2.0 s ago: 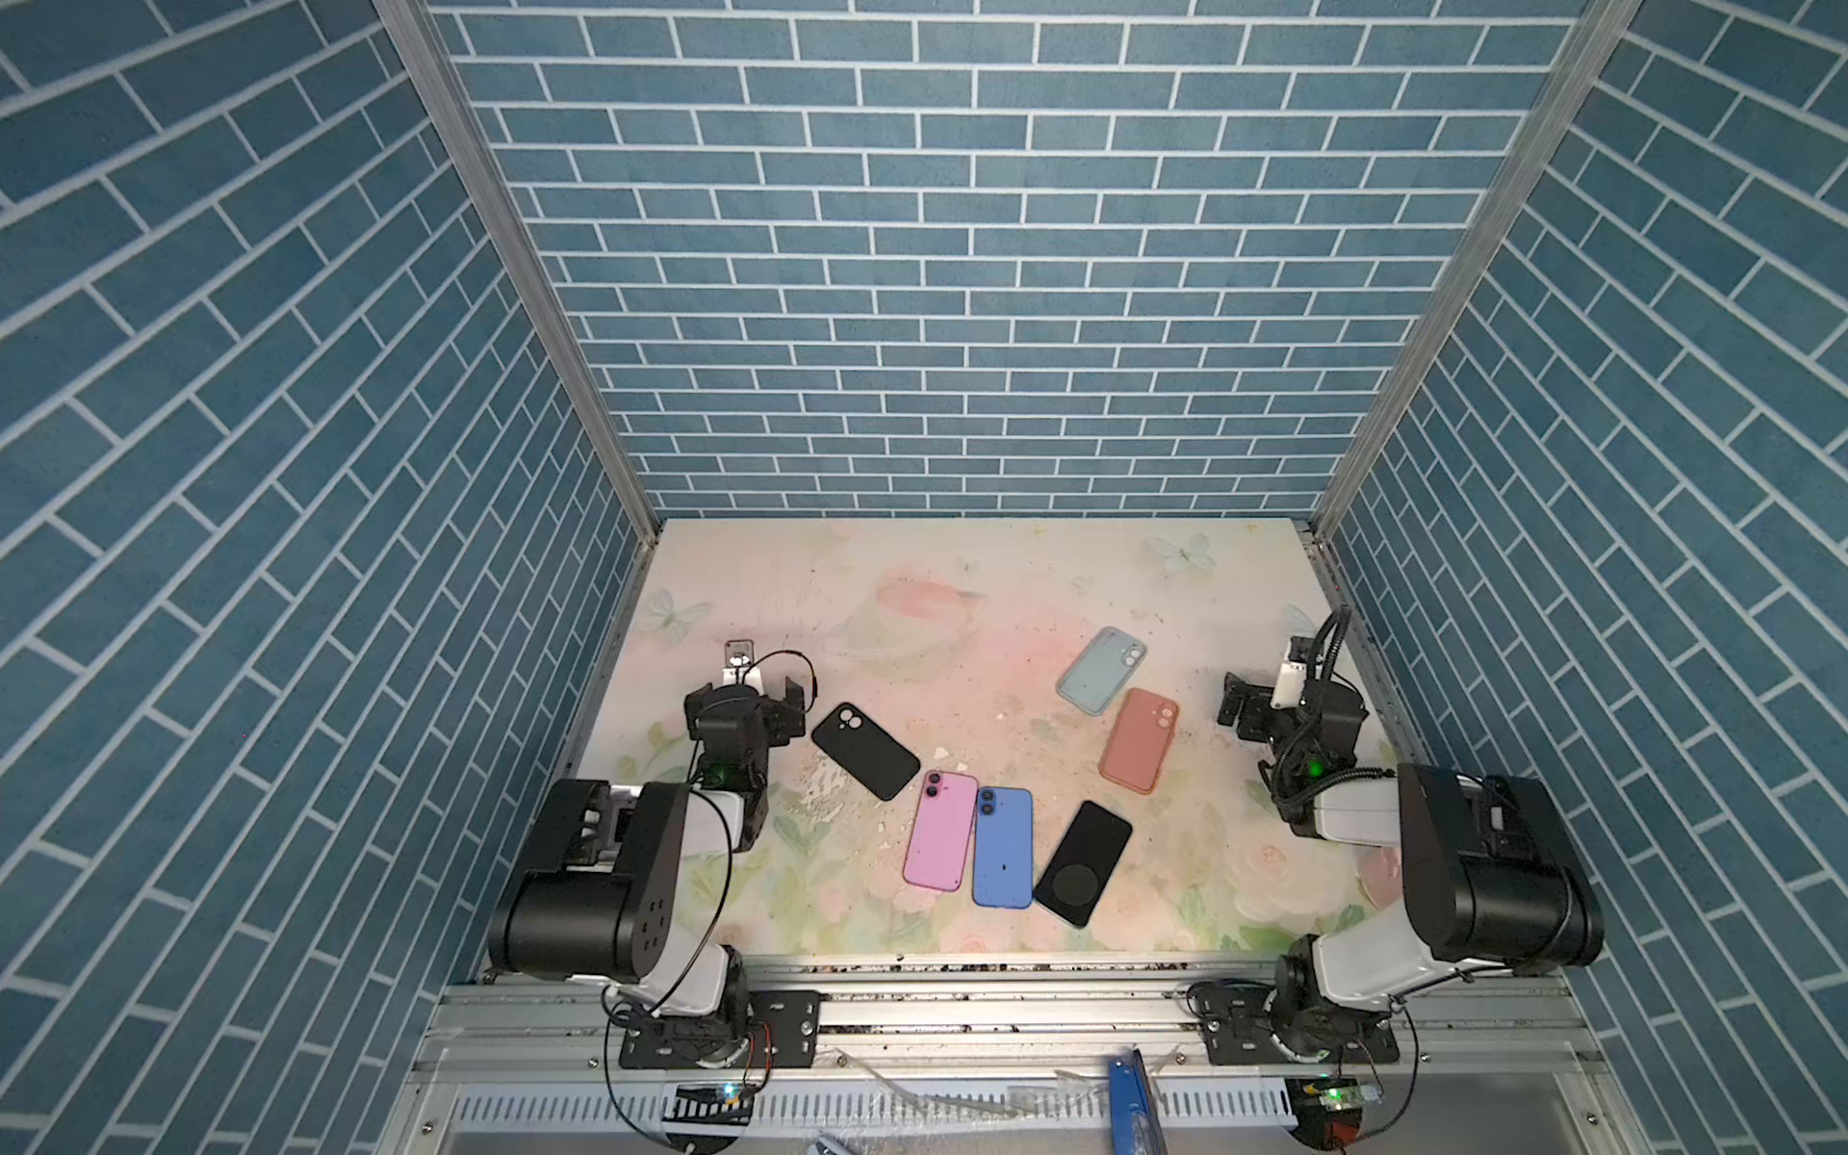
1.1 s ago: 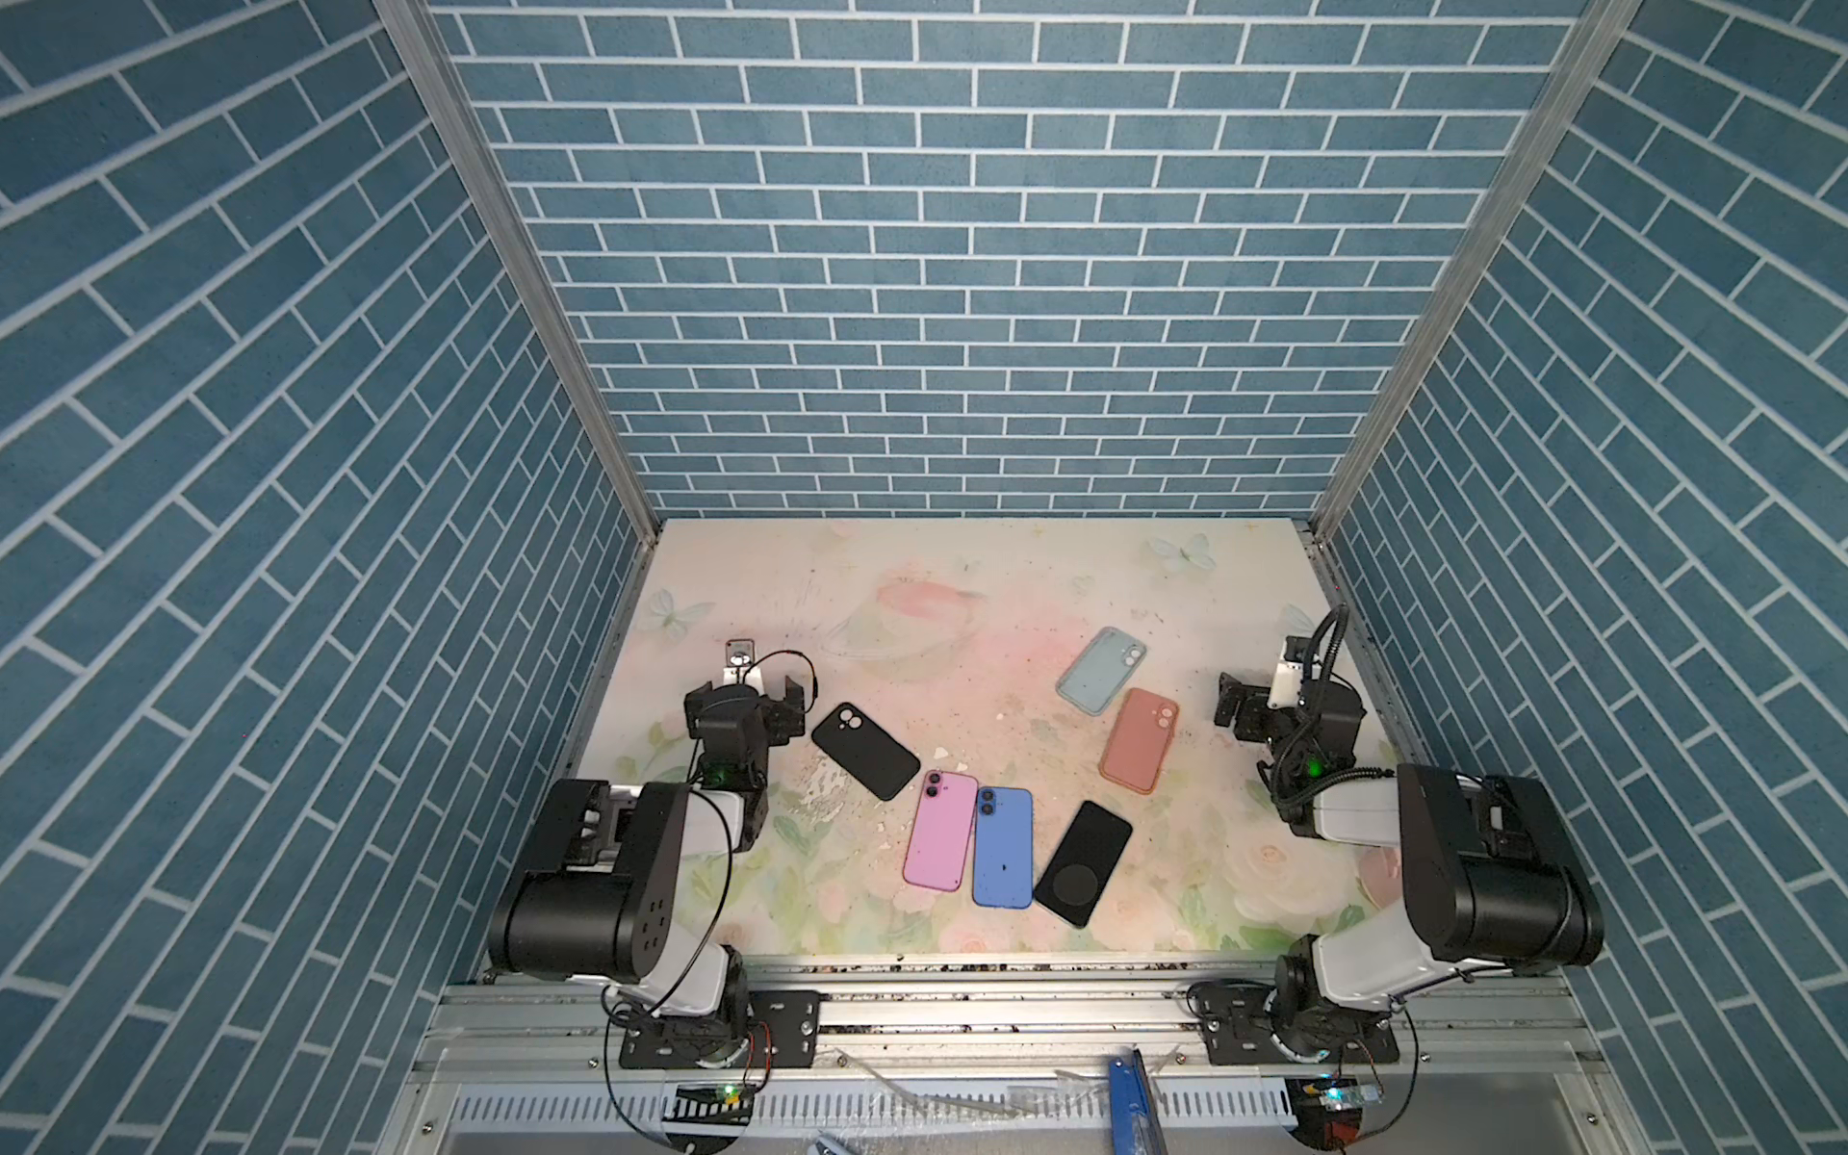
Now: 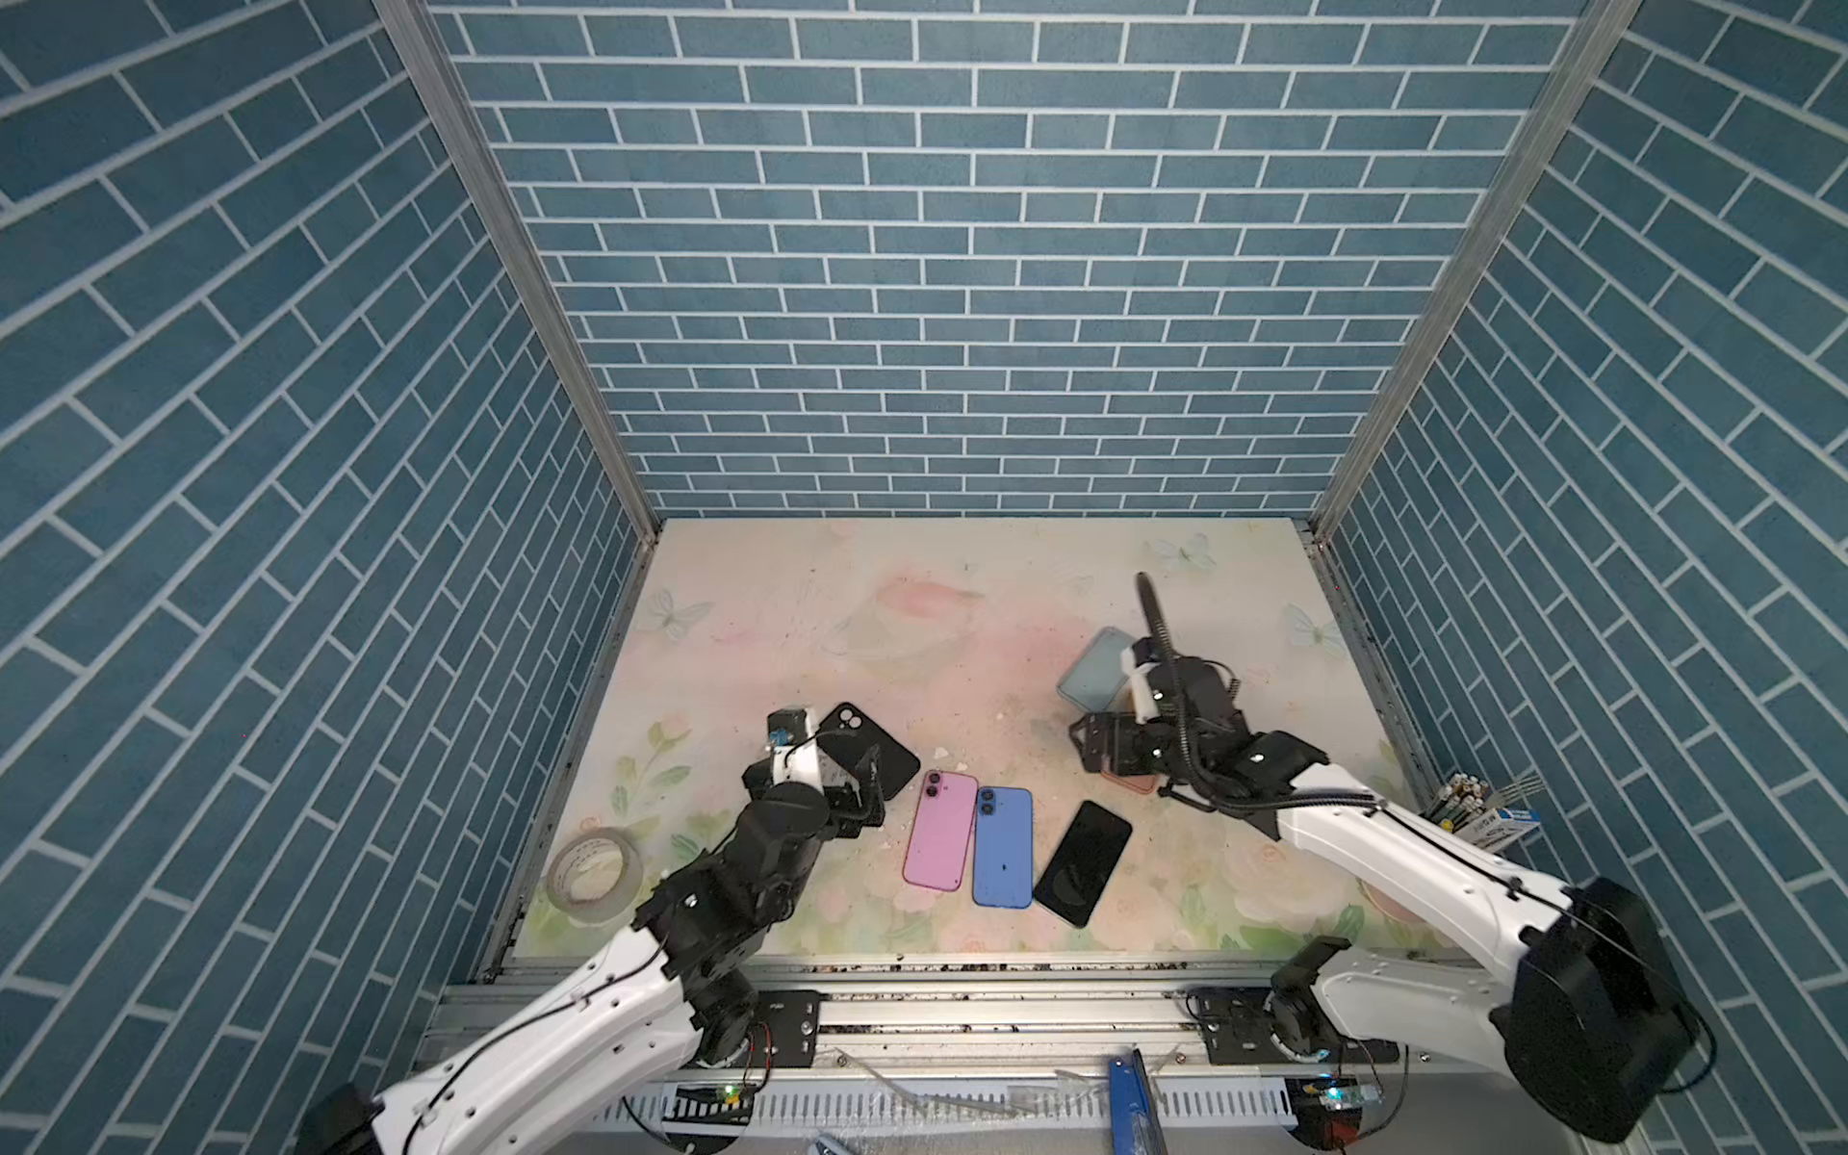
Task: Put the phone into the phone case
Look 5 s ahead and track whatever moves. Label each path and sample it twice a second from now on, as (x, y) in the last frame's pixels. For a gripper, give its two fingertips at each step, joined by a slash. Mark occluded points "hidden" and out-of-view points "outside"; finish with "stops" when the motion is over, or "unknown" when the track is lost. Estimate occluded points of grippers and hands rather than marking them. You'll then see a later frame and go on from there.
pink phone: (941, 829) (941, 829) (941, 829) (941, 829) (941, 829) (946, 825) (954, 818) (990, 822) (1034, 829) (1024, 821) (1015, 820)
robot's left gripper: (799, 749)/(876, 750) (740, 782)/(809, 762) (739, 792)/(811, 768) (735, 792)/(806, 765) (734, 792)/(804, 765) (733, 794)/(803, 766) (733, 795)/(802, 767) (740, 792)/(811, 767) (890, 789)/(931, 773) (949, 778)/(969, 750) (984, 779)/(995, 760)
robot's right gripper: (1071, 732)/(1134, 729) (958, 798)/(1021, 780) (910, 812)/(985, 815) (900, 839)/(971, 845) (901, 845)/(968, 854) (916, 846)/(975, 852) (924, 838)/(978, 840) (1002, 838)/(1054, 818) (1040, 876)/(1081, 838) (1024, 871)/(1064, 833) (1006, 856)/(1046, 819)

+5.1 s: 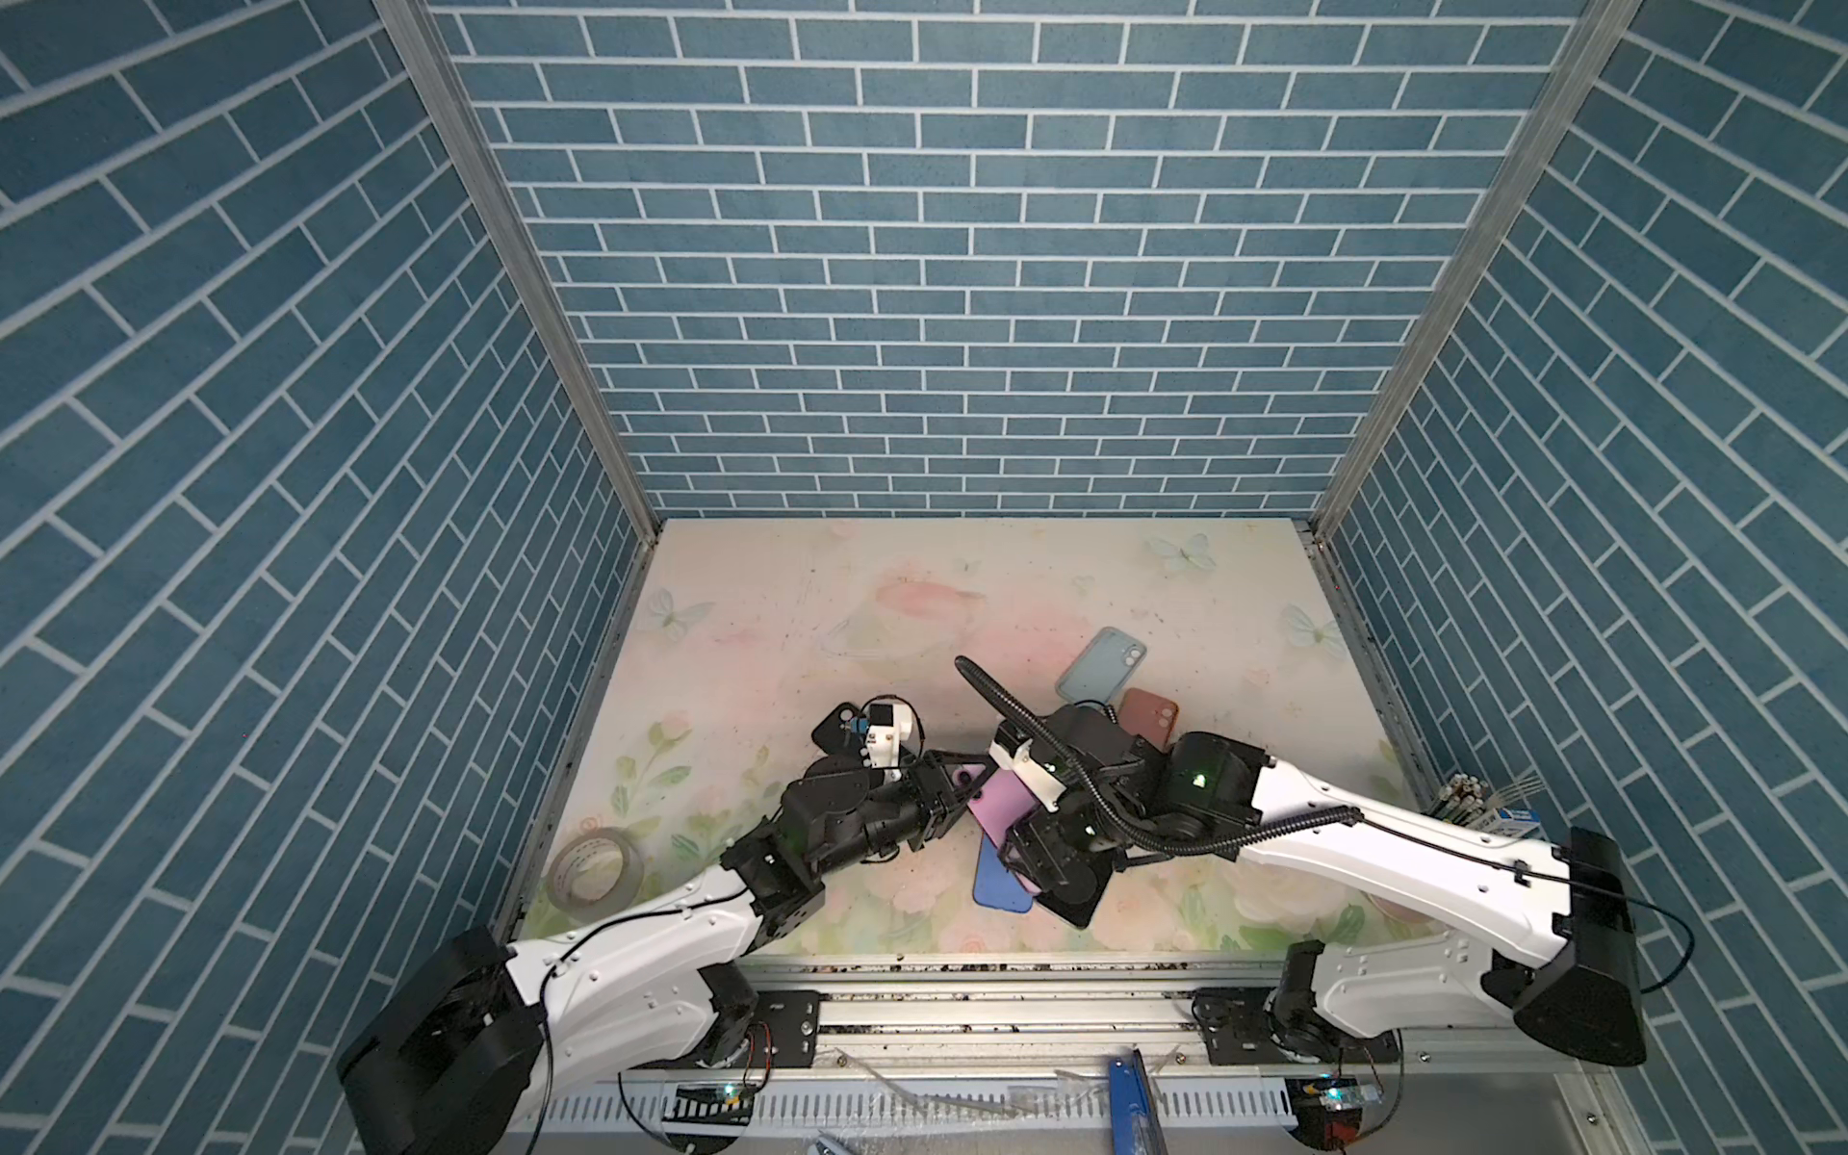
pink phone: (1013, 820) (993, 808) (953, 762) (964, 776) (976, 778) (987, 780) (994, 784) (1021, 778) (1142, 694) (1110, 717) (1098, 708)
robot's left gripper: (987, 778)/(996, 762) (971, 766)/(974, 762) (911, 733)/(913, 726) (918, 748)/(921, 740) (930, 755)/(933, 747) (945, 752)/(947, 744) (951, 755)/(954, 746) (954, 761)/(978, 693) (853, 693)/(890, 680) (833, 693)/(852, 695) (809, 708)/(832, 709)
robot's right gripper: (1004, 855)/(1045, 819) (1009, 838)/(1064, 785) (1017, 900)/(1035, 826) (1016, 857)/(1030, 813) (998, 831)/(1012, 795) (1007, 809)/(1015, 793) (1033, 808)/(1040, 793) (1041, 808)/(1044, 802) (1165, 728)/(1170, 727) (1137, 731)/(1141, 732) (1131, 719)/(1134, 720)

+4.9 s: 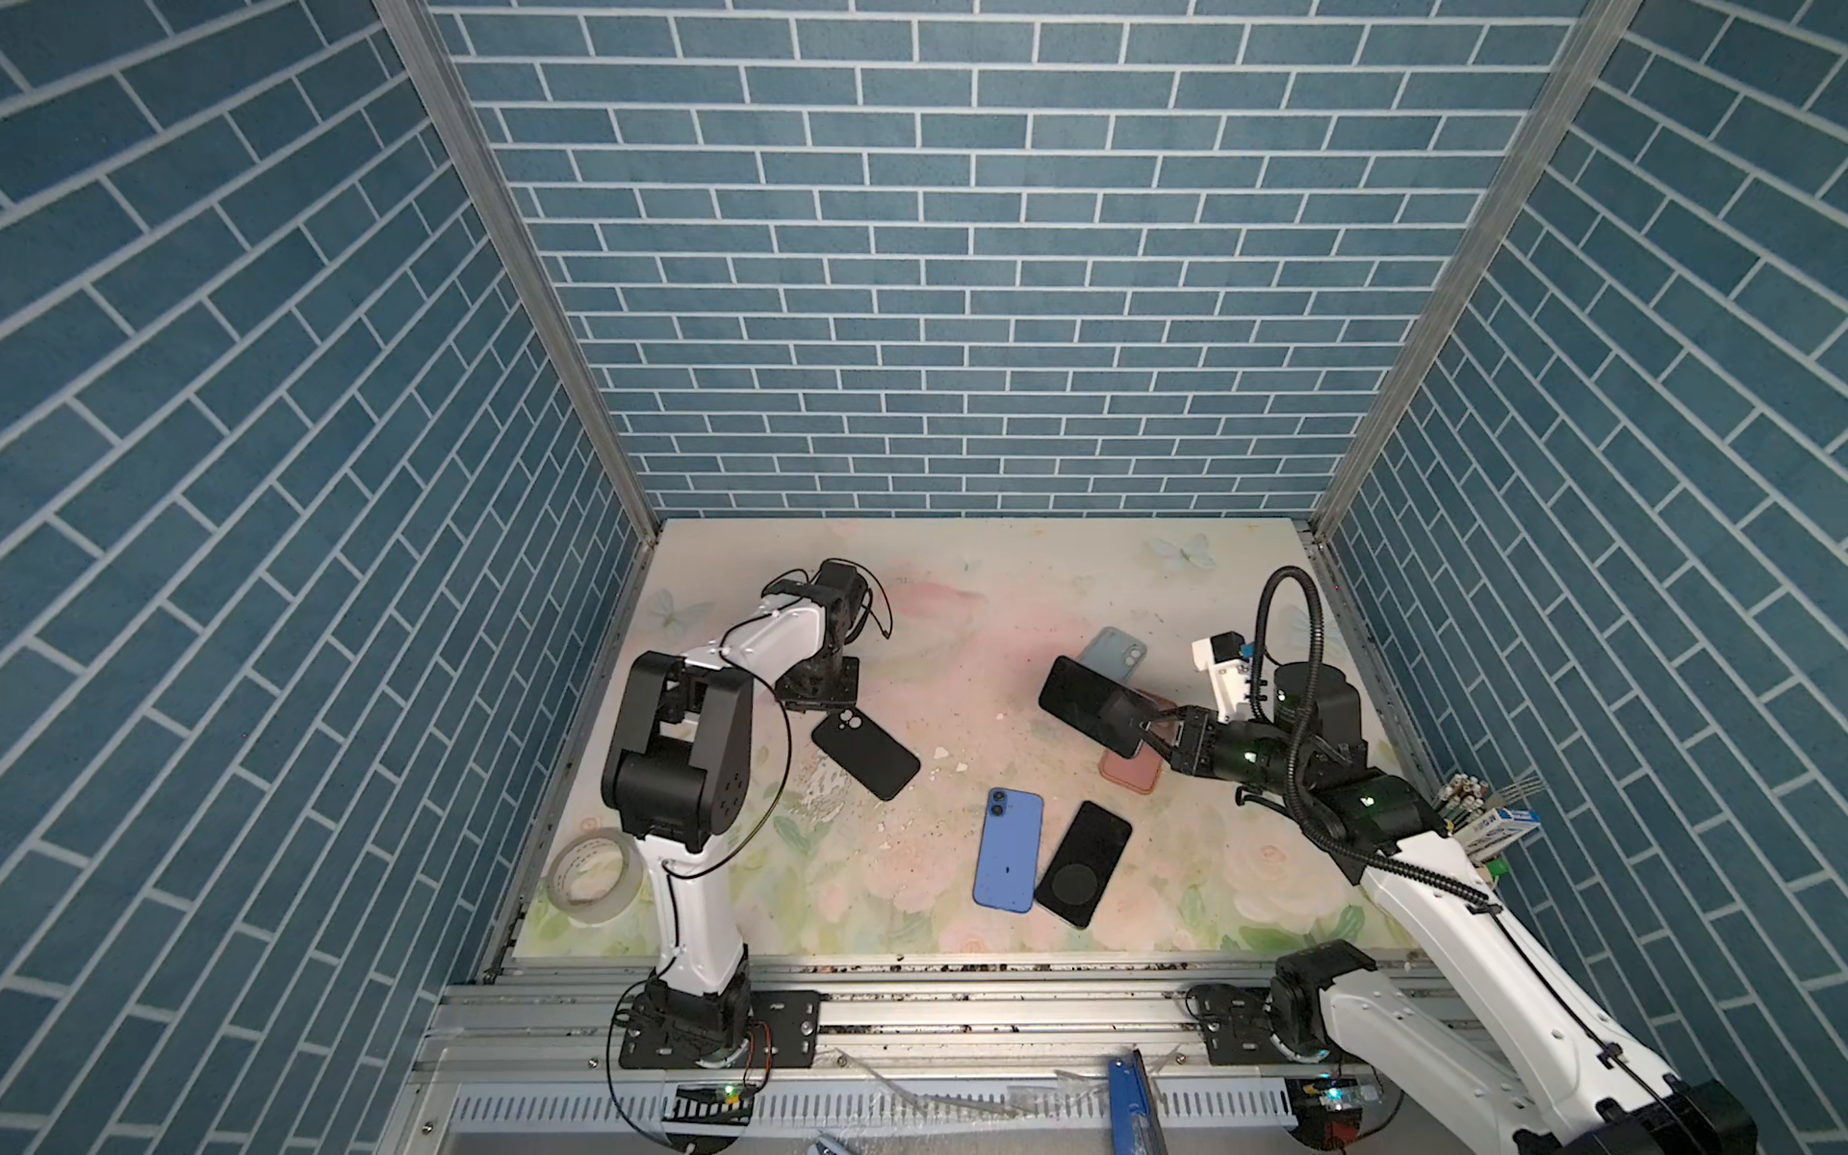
pink phone: (1097, 707) (1100, 712) (1059, 716) (1000, 742) (958, 764) (952, 772) (949, 775) (944, 765) (938, 761) stops
black phone case: (866, 751) (883, 744) (907, 772) (913, 780) (913, 780) (915, 778) (927, 774) stops
robot's left gripper: (806, 708)/(828, 709) (832, 718)/(843, 718) (852, 783)/(870, 778) (840, 796)/(883, 780) (839, 797)/(876, 775) (857, 781)/(891, 758) (874, 767)/(906, 747) stops
robot's right gripper: (1133, 720)/(1136, 721) (1137, 724)/(1140, 725) (1102, 728)/(1105, 729) (1032, 729)/(1035, 730) (986, 746)/(989, 747) (982, 758)/(985, 759) (979, 760)/(982, 761) (979, 731)/(981, 733) (976, 748)/(979, 750) (961, 750)/(964, 752) (957, 750)/(960, 751)

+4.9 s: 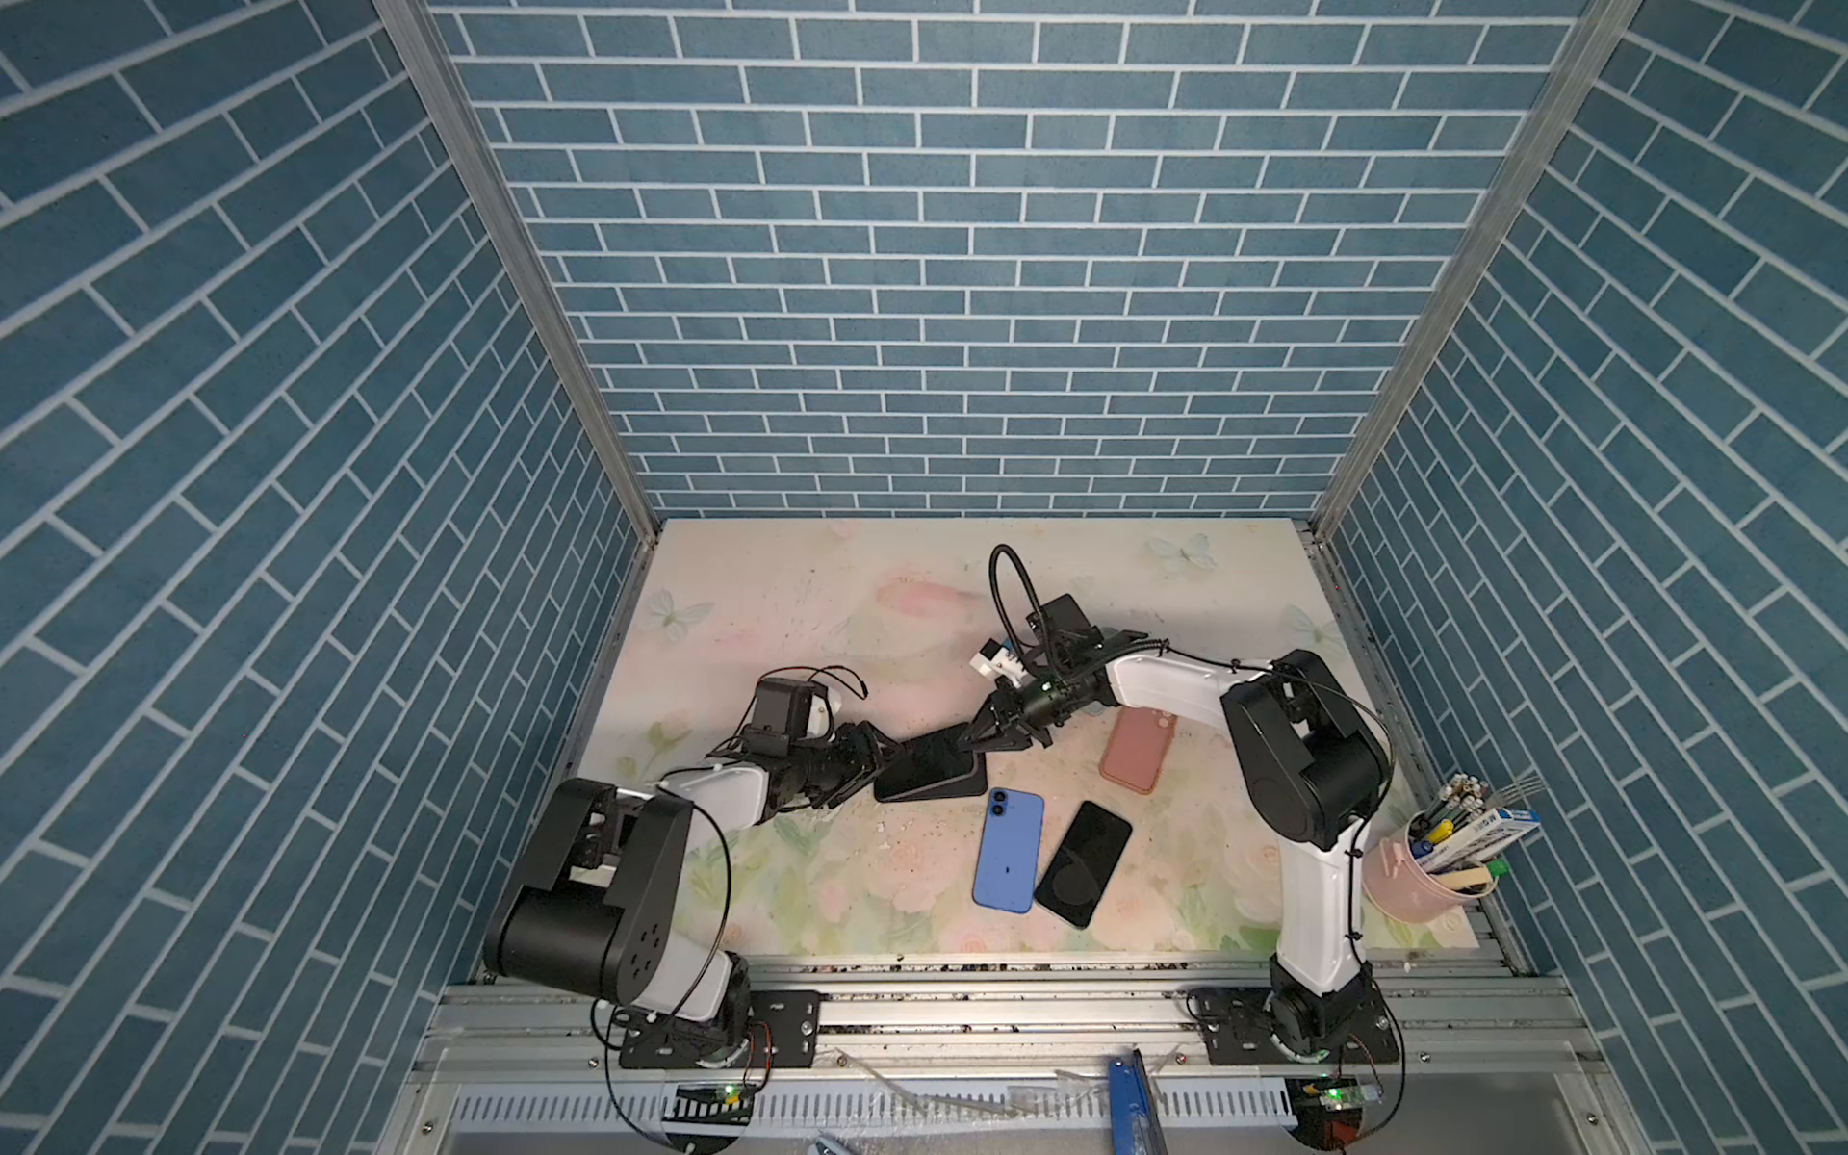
robot's left gripper: (876, 774)/(904, 750) (869, 774)/(898, 751) (869, 778)/(898, 756) (862, 786)/(883, 770) stops
robot's right gripper: (957, 748)/(960, 750) (954, 746)/(958, 749) (970, 745)/(989, 751) (982, 762)/(994, 763) (980, 775)/(990, 776) (978, 777)/(985, 778) stops

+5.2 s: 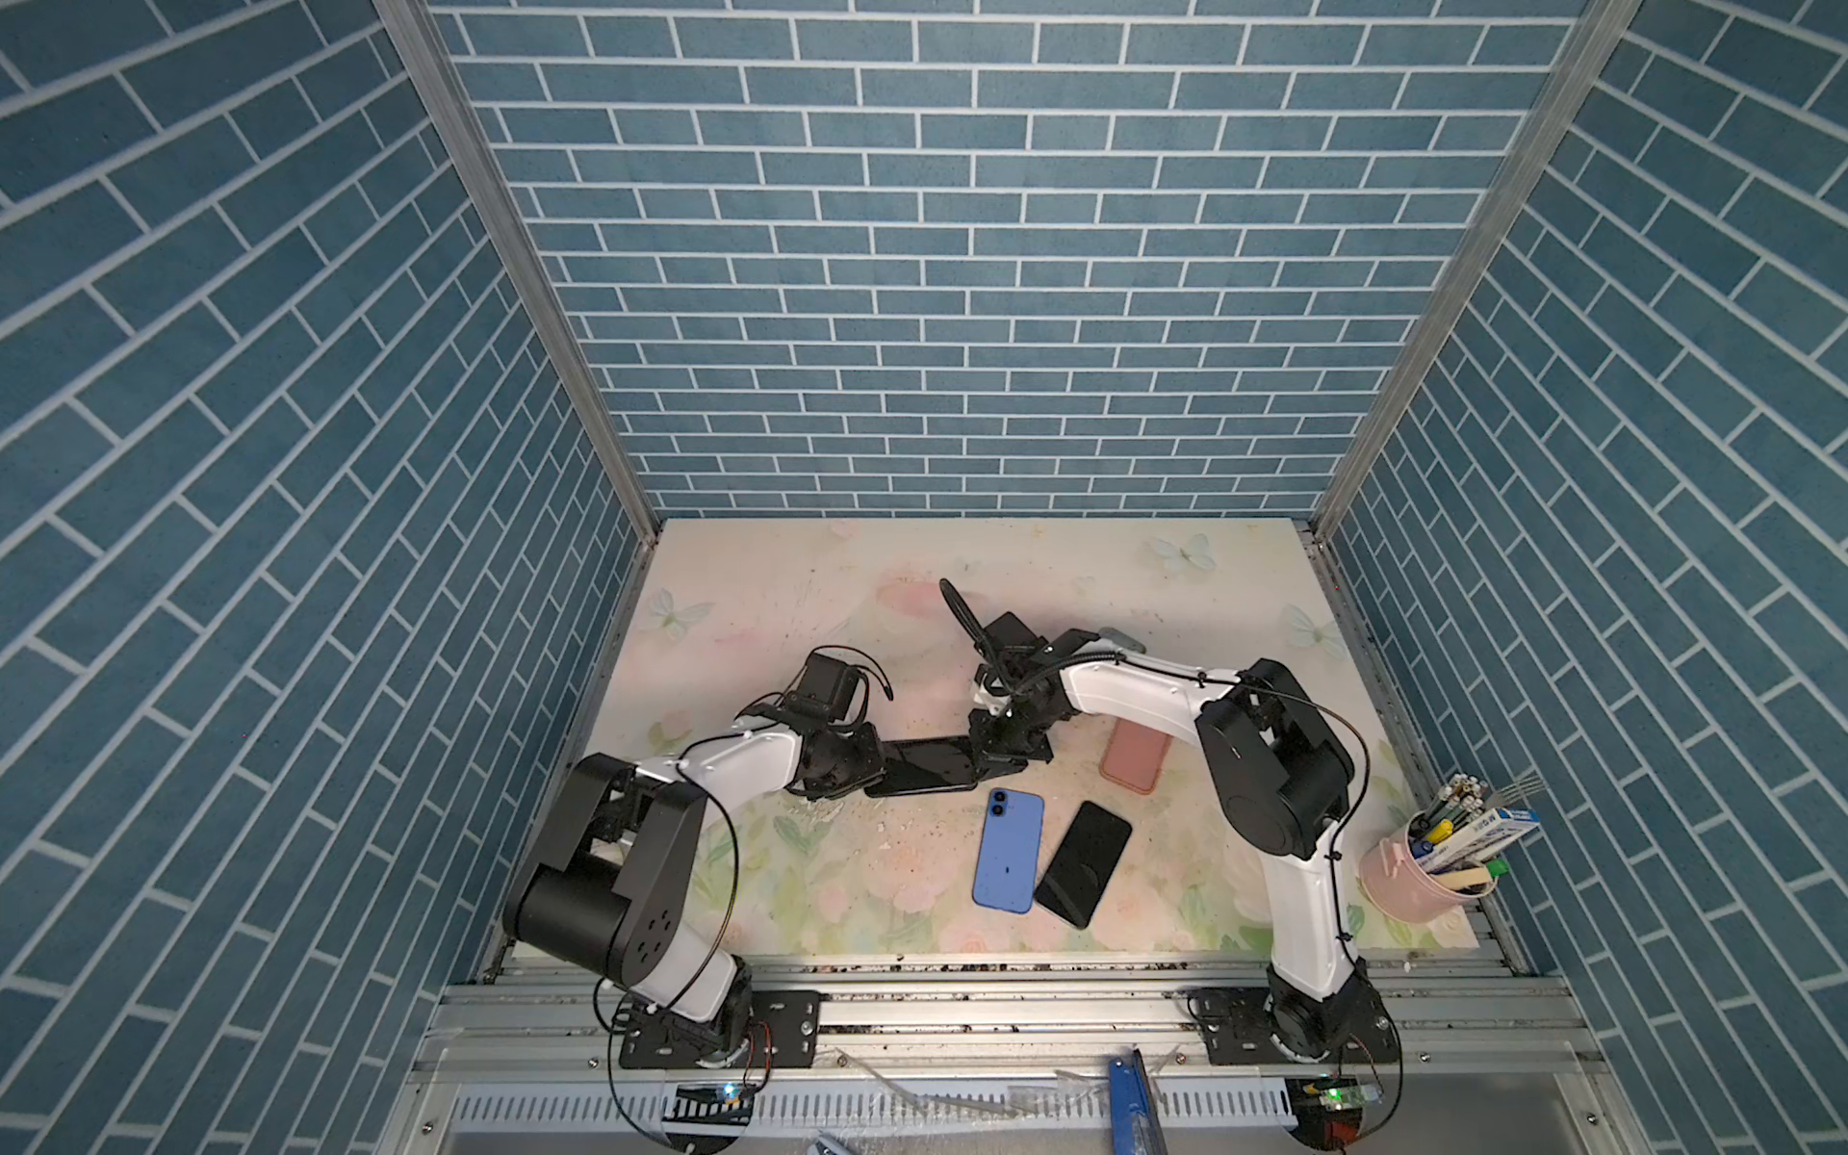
robot's left gripper: (868, 778)/(885, 770) (868, 778)/(885, 770) (863, 774)/(881, 766) (863, 774)/(881, 766) (860, 769)/(878, 761) (877, 771)/(897, 763) (882, 787)/(906, 777) (899, 790)/(922, 780) (906, 755)/(930, 746) (901, 787)/(926, 777) (912, 773)/(936, 765)
robot's right gripper: (973, 785)/(973, 785) (972, 786)/(973, 786) (968, 791)/(969, 791) (968, 792)/(969, 792) (966, 793)/(967, 793) (969, 790)/(984, 786) (970, 720)/(991, 718) (966, 750)/(982, 748) (973, 786)/(987, 785) (979, 785)/(985, 785) (959, 799)/(965, 798)

